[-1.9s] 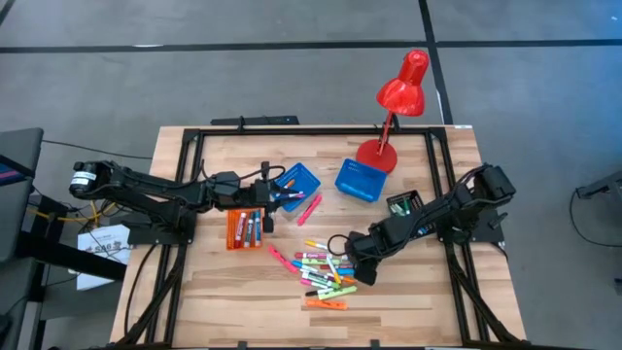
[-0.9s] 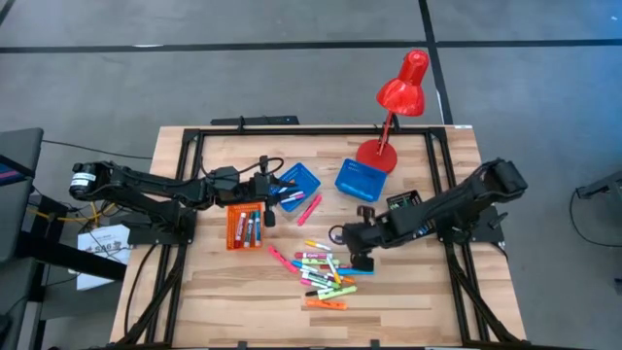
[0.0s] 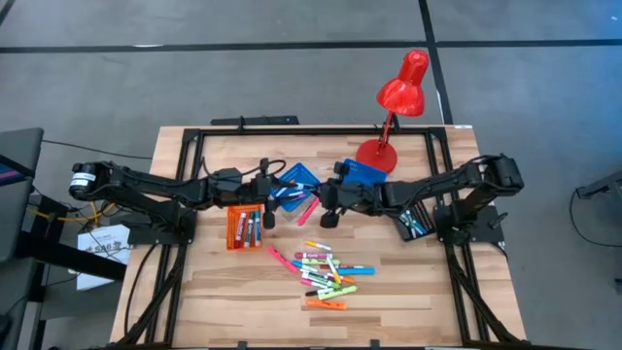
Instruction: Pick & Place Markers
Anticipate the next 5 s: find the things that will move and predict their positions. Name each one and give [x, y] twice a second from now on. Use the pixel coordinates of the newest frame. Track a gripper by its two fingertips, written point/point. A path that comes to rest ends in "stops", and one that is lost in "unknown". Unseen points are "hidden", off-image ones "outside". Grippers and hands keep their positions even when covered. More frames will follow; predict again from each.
white marker with dark blue cap: [313, 189] [313, 183] [313, 174] [303, 185] [297, 192] [295, 191] [289, 190] [278, 187] [266, 185] [259, 203] [252, 222]
robot's left gripper: [298, 186]/[299, 195] [297, 182]/[299, 192] [296, 173]/[299, 183] [298, 180]/[300, 191] [299, 185]/[300, 196] [299, 186]/[300, 194] [299, 186]/[300, 191] [298, 185]/[299, 190] [270, 179]/[272, 182] [250, 212]/[253, 215] [250, 215]/[253, 220]
robot's right gripper: [311, 191]/[312, 187] [318, 186]/[319, 182] [319, 177]/[320, 173] [308, 188]/[309, 183] [303, 196]/[303, 191] [298, 194]/[299, 189] [298, 193]/[298, 188] [301, 197]/[301, 184] stops

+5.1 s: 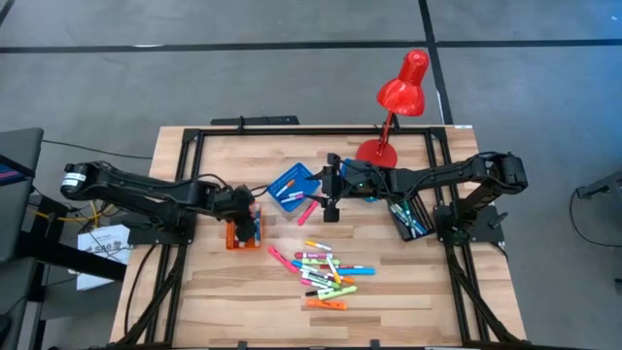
pink highlighter: [283, 260] [283, 260] [283, 260] [284, 259] [289, 252] [297, 230] [304, 212] [307, 212] [309, 209] [340, 190] [360, 180]
robot's left gripper: [251, 213]/[254, 219] [262, 203]/[264, 210] [278, 237]/[277, 245] [280, 246]/[277, 255] [279, 249]/[278, 253] [289, 214]/[289, 219] [299, 210]/[298, 215] [301, 210]/[301, 216] [302, 206]/[302, 212] [302, 198]/[302, 210] [305, 210]/[305, 221]
robot's right gripper: [304, 195]/[305, 181] [304, 196]/[305, 181] [307, 198]/[308, 185] [310, 200]/[312, 187] [311, 201]/[313, 188] [331, 214]/[331, 200] [304, 218]/[304, 206] [304, 220]/[304, 209] [304, 214]/[304, 209] [329, 189]/[331, 185] [357, 181]/[360, 179]

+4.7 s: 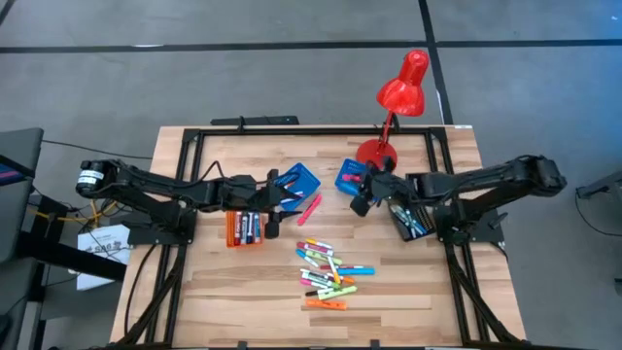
pink highlighter: [309, 210] [309, 210] [309, 210] [309, 210] [309, 210] [309, 210] [309, 210] [298, 211] stops
robot's left gripper: [302, 198]/[302, 211] [307, 211]/[307, 221] [308, 209]/[308, 219] [309, 209]/[309, 218] [309, 209]/[309, 218] [308, 212]/[309, 221] [308, 202]/[309, 212] [301, 195]/[302, 205] stops
robot's right gripper: [351, 178]/[354, 175] [356, 183]/[358, 180] [352, 185]/[355, 182] [351, 188]/[353, 185] [349, 192]/[353, 187] [336, 195]/[341, 185] [316, 213]/[316, 204] [309, 215]/[308, 206] stops

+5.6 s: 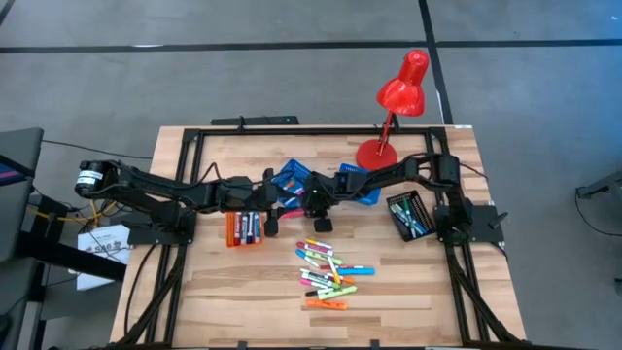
pink highlighter: [295, 213] [323, 200] [351, 187] [357, 189] stops
blue highlighter: [356, 271] [356, 271] [356, 271] [356, 271] [356, 271] [356, 271] [356, 268] [362, 261] hidden [354, 218] [354, 196]
robot's left gripper: [299, 197]/[300, 207] [299, 197]/[300, 207] [299, 197]/[300, 207] [299, 197]/[300, 207] [299, 196]/[300, 206] [303, 186]/[304, 196] [303, 177]/[304, 187] stops
robot's right gripper: [307, 217]/[307, 214] [342, 192]/[343, 188] [363, 191]/[364, 187] [355, 195]/[358, 186] [347, 230]/[347, 220] [351, 269]/[352, 260] [355, 280]/[356, 272] [364, 268]/[364, 260] [368, 265]/[367, 257] [355, 241]/[354, 238] [359, 186]/[361, 181]

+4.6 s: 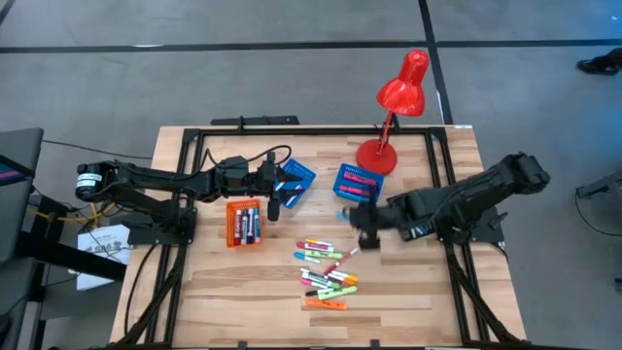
blue highlighter: [354, 218] [354, 191] [353, 192] [356, 192] [356, 192] [356, 192] [356, 192] [356, 192] [356, 192] [356, 192] hidden
light green highlighter: [324, 255] [324, 255] [324, 255] [324, 255] [324, 255] [324, 255] [324, 256] [324, 251] [345, 203] [351, 191] hidden
light green highlighter: [337, 293] [337, 293] [337, 293] [337, 293] [337, 293] [337, 293] [338, 296] [339, 302] [341, 306] stops
orange highlighter: [327, 304] [327, 304] [327, 304] [327, 304] [327, 304] [327, 304] [326, 306] [326, 312] [326, 315] [326, 321] [326, 323]
robot's left gripper: [303, 180]/[304, 190] [303, 180]/[304, 190] [303, 181]/[304, 191] [302, 197]/[302, 207] [302, 196]/[302, 206] [304, 191]/[304, 202] [303, 182]/[304, 193] [303, 182]/[304, 193] [303, 182]/[304, 193] [303, 188]/[304, 198] [304, 195]/[303, 206]
robot's right gripper: [351, 218]/[351, 214] [362, 186]/[363, 183] [357, 189]/[358, 185] [345, 208]/[345, 204] [335, 251]/[333, 241] [334, 263]/[335, 252] [335, 265]/[336, 255] [337, 256]/[337, 253] [358, 203]/[359, 199] [374, 186]/[376, 181] [368, 181]/[369, 177]

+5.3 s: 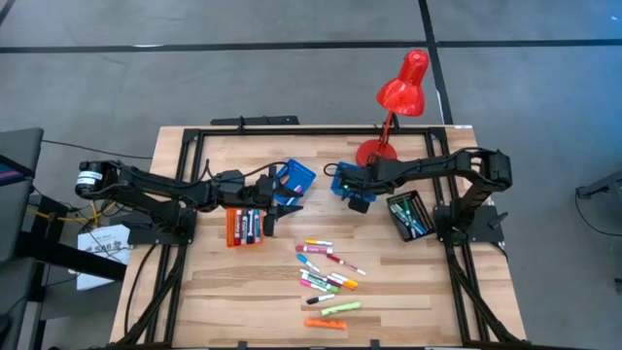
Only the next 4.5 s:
magenta marker: [314, 249] [314, 250] [314, 250] [314, 249] [314, 249] [314, 249] [314, 249] [314, 248] [314, 245] [311, 230]
robot's left gripper: [304, 197]/[303, 207] [304, 197]/[303, 207] [304, 227]/[303, 236] [302, 240]/[300, 249] [301, 244]/[299, 253] [301, 244]/[299, 253] [301, 242]/[299, 251] [300, 243]/[298, 252] [300, 245]/[300, 248] [297, 228]/[297, 233]
robot's right gripper: [360, 184]/[362, 179] [363, 186]/[365, 181] [356, 185]/[358, 180] [323, 213]/[322, 207] [319, 211]/[318, 205] [318, 218]/[319, 212] stops

